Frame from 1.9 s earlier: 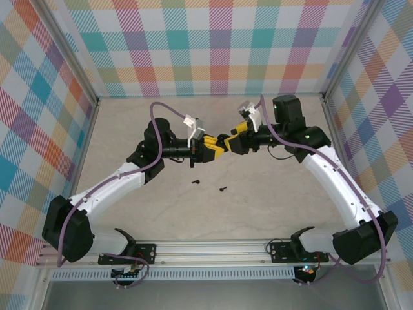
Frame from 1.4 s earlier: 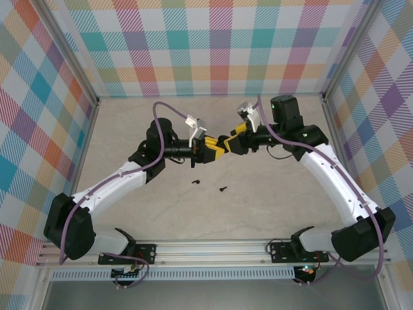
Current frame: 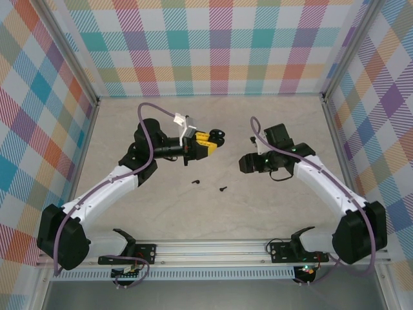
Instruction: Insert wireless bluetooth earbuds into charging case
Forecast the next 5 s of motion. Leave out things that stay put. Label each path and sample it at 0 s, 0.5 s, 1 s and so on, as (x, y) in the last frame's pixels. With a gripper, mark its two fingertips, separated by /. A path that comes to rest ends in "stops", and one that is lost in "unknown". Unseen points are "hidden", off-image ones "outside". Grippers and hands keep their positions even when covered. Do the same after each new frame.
black earbud: (223, 189) hidden hidden hidden hidden hidden hidden (232, 182) (235, 178) stops
robot's right gripper: (244, 166)/(257, 164) (230, 183)/(240, 181) (222, 187)/(231, 181) (221, 190)/(229, 183) (221, 192)/(229, 185) (224, 191)/(228, 187) (226, 188)/(228, 186) (231, 178)/(234, 177) (231, 176)/(239, 173) stops

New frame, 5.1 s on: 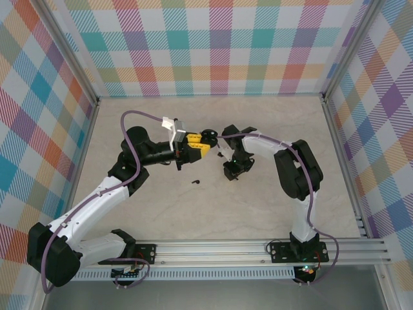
black earbud: (235, 178) (236, 175) (237, 172) (237, 171) (237, 171) (237, 171) (238, 169) (240, 165) (242, 161) (240, 150) (237, 142)
robot's right gripper: (233, 178)/(238, 175) (235, 177)/(238, 175) (235, 173)/(238, 171) (236, 171)/(242, 169) (236, 172)/(243, 169) (237, 171)/(242, 169) (237, 170)/(240, 168) (237, 167)/(240, 166) (242, 158)/(245, 157) (241, 144)/(243, 144) (238, 134)/(240, 134)

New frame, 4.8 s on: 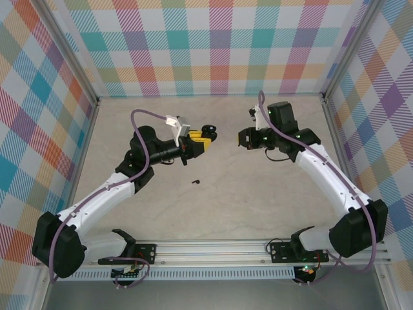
black earbud: (239, 143) (234, 140) (228, 138) (223, 135) (219, 136) (217, 136) (215, 136) (215, 136) (214, 136) (214, 136) hidden
robot's right gripper: (240, 138)/(243, 137) (234, 127)/(236, 127) (227, 127)/(228, 126) (224, 127)/(226, 126) (221, 129)/(223, 128) (220, 129)/(223, 128) (218, 130)/(220, 129) stops

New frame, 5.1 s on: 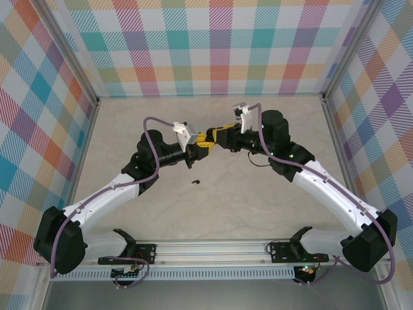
black charging case: (212, 136) (212, 135) (209, 130) (205, 127) (201, 124) (199, 121) stops
black earbud: (196, 182) (196, 182) (196, 182) (196, 182) (196, 182) (196, 182) hidden hidden hidden hidden (221, 177)
robot's left gripper: (212, 139)/(214, 143) (211, 138)/(213, 142) (208, 133)/(210, 136) (205, 130)/(207, 133) (197, 123)/(200, 127) stops
robot's right gripper: (215, 131)/(220, 129) (217, 134)/(224, 131) (236, 133)/(247, 131) (230, 160)/(240, 159) (205, 175)/(214, 173) (195, 177)/(202, 175) (197, 181)/(203, 179) (202, 179)/(206, 177) (224, 176)/(226, 174) (223, 178)/(230, 174) (227, 182)/(232, 180)

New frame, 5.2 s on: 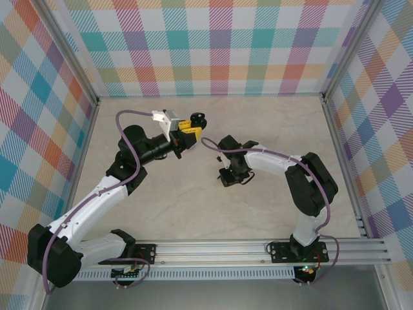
robot's right gripper: (228, 183)/(232, 182) (227, 179)/(228, 178) (225, 174)/(227, 173) (219, 170)/(226, 167) (217, 172)/(224, 169) (217, 173)/(224, 170) (219, 172)/(224, 170) stops

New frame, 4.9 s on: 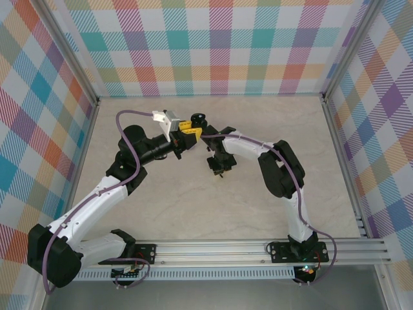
black charging case: (199, 122) (199, 122) (199, 121) (198, 121) (197, 121) (200, 125) (209, 130) (212, 130) stops
black earbud: (221, 174) (227, 176) (231, 165) (229, 153) (226, 141) (224, 130) (222, 124) (218, 126) (215, 128) stops
robot's left gripper: (197, 125)/(199, 128) (197, 125)/(199, 128) (197, 125)/(199, 128) (195, 124)/(198, 126) (197, 124)/(200, 126) (200, 128)/(203, 130) (209, 133)/(211, 137) (213, 135)/(215, 139) stops
robot's right gripper: (221, 172)/(225, 171) (228, 172)/(232, 171) (232, 161)/(235, 161) (228, 145)/(231, 145) (228, 135)/(231, 135) (227, 122)/(230, 122) (226, 116)/(228, 115) (222, 118)/(224, 116) (217, 122)/(220, 120) stops

